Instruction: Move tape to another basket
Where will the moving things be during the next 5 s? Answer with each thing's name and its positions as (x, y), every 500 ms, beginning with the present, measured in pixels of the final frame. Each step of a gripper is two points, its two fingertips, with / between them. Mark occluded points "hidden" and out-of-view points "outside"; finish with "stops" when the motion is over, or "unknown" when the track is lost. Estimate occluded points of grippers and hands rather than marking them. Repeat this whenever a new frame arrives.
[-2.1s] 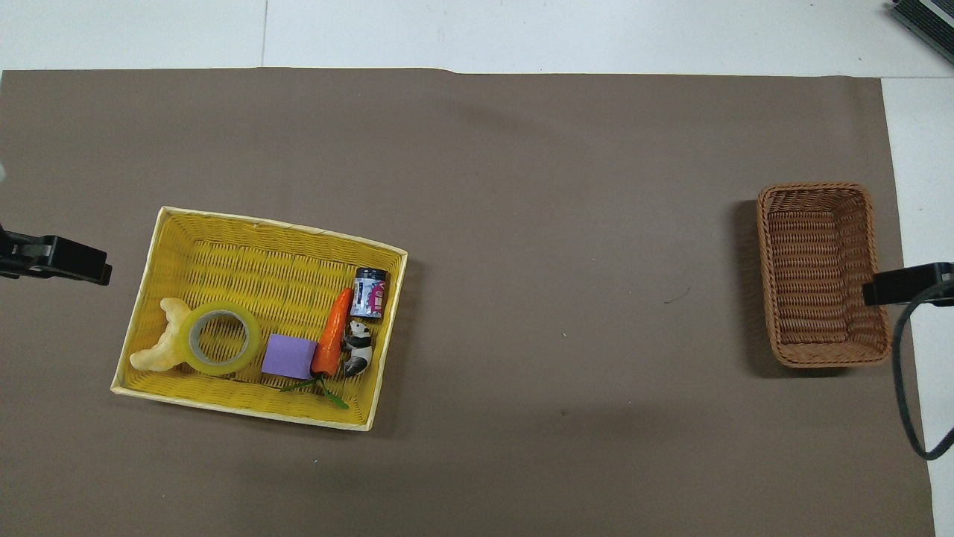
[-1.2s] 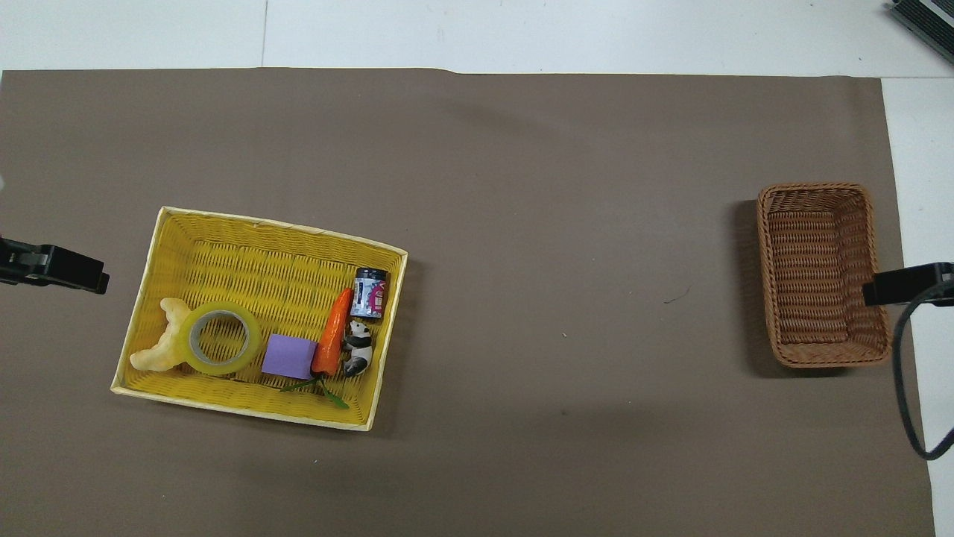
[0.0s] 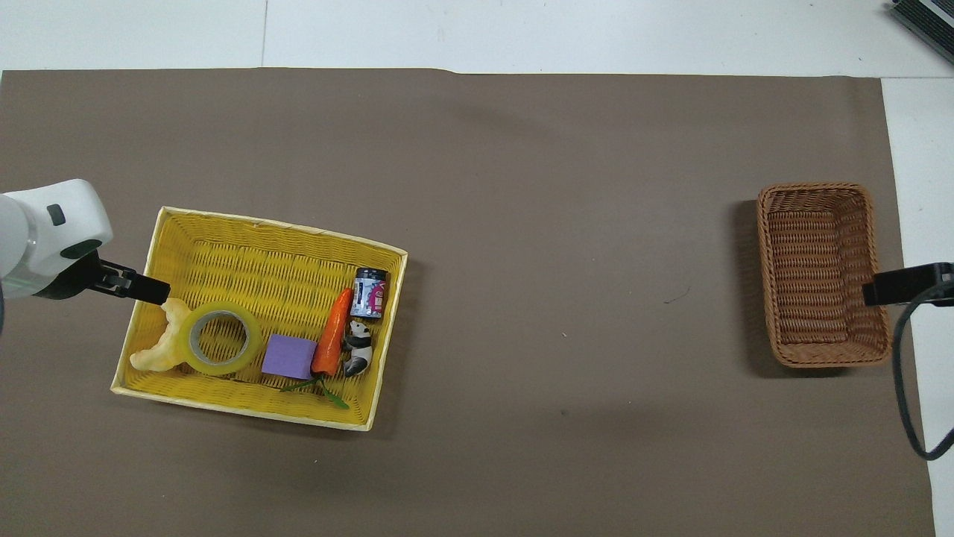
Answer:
yellow tape roll: (221, 339) (221, 339) (221, 339) (221, 339) (228, 322) (244, 282) (365, 278) (439, 276) (487, 284) (516, 290) (518, 291)
robot's left gripper: (193, 290)/(135, 273) (215, 300)/(162, 284) (239, 329)/(191, 313) (239, 336)/(215, 329) (210, 302)/(197, 299) (239, 278)/(225, 278) (353, 279)/(340, 283) (442, 282)/(429, 286) (497, 292)/(484, 297) stops

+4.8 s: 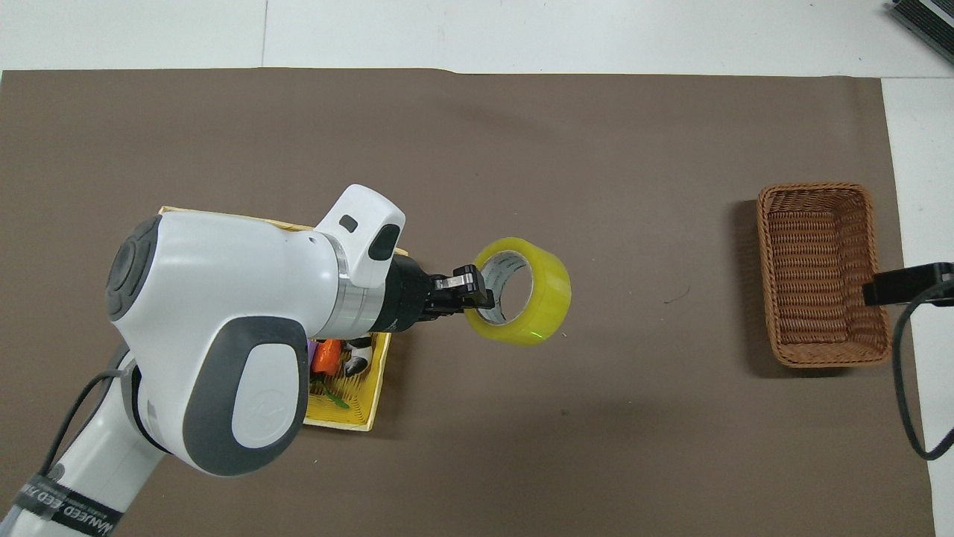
yellow tape roll: (517, 291) (519, 291) (519, 292) (519, 292) (520, 293) (526, 297) (551, 304) (567, 282) (578, 274) (585, 276) (600, 268)
robot's left gripper: (500, 295)/(487, 299) (501, 295)/(488, 299) (501, 295)/(488, 300) (501, 295)/(488, 300) (501, 295)/(488, 300) (506, 299)/(493, 304) (532, 304)/(518, 308) (546, 281)/(533, 286) (556, 277)/(542, 283) (569, 264)/(521, 284) (498, 266)/(442, 288)
robot's right gripper: outside/(874, 293) outside/(874, 293) outside/(874, 293) outside/(874, 293) outside/(872, 293) (804, 262)/(722, 269) (669, 254)/(597, 256) (644, 268)/(574, 274) (615, 274)/(585, 276) (612, 271)/(612, 271) (666, 251)/(666, 251)

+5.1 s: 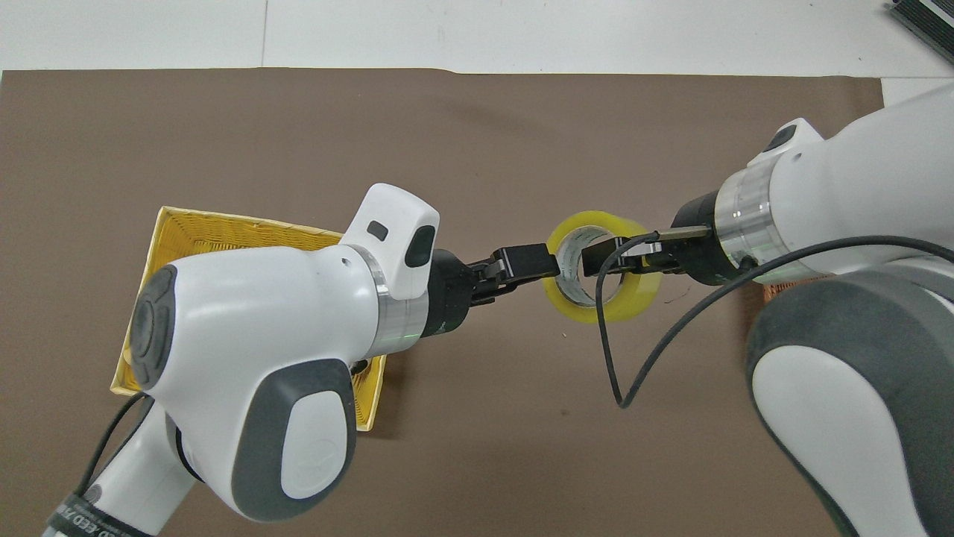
yellow tape roll: (602, 267) (702, 249) (830, 244) (828, 234) (827, 239) (823, 266) stops
robot's left gripper: (480, 267)/(424, 287) (325, 229)/(269, 245) (210, 238)/(143, 245) (186, 232)/(116, 239) (186, 249)/(117, 255) (176, 245)/(106, 253) (161, 245)/(92, 255) (167, 250)/(97, 255) (154, 250)/(85, 257) stops
robot's right gripper: (687, 246)/(687, 246) (836, 250)/(836, 250) (867, 240)/(867, 240) (840, 236)/(840, 236) (850, 251)/(850, 251) (842, 265)/(841, 265) (856, 266)/(825, 267) (899, 227)/(854, 230) (892, 200)/(835, 202) (844, 211)/(776, 205) (853, 255)/(773, 239)

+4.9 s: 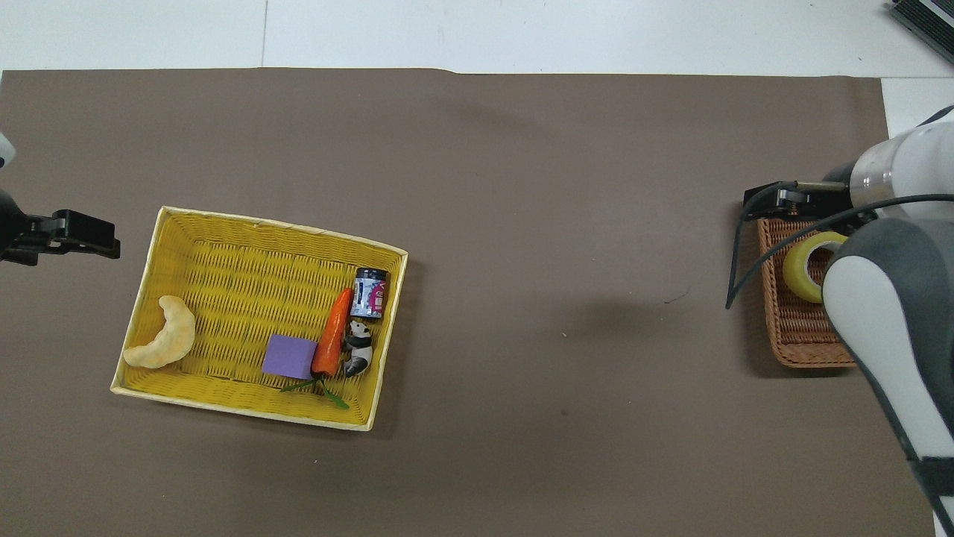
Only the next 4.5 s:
robot's right gripper: (829, 240)/(754, 226) (919, 283)/(831, 261) (922, 290)/(837, 266) (945, 286)/(858, 270) (949, 284)/(862, 269) (946, 282)/(859, 268) outside/(869, 268) outside/(875, 268) outside/(867, 277) outside/(874, 277)

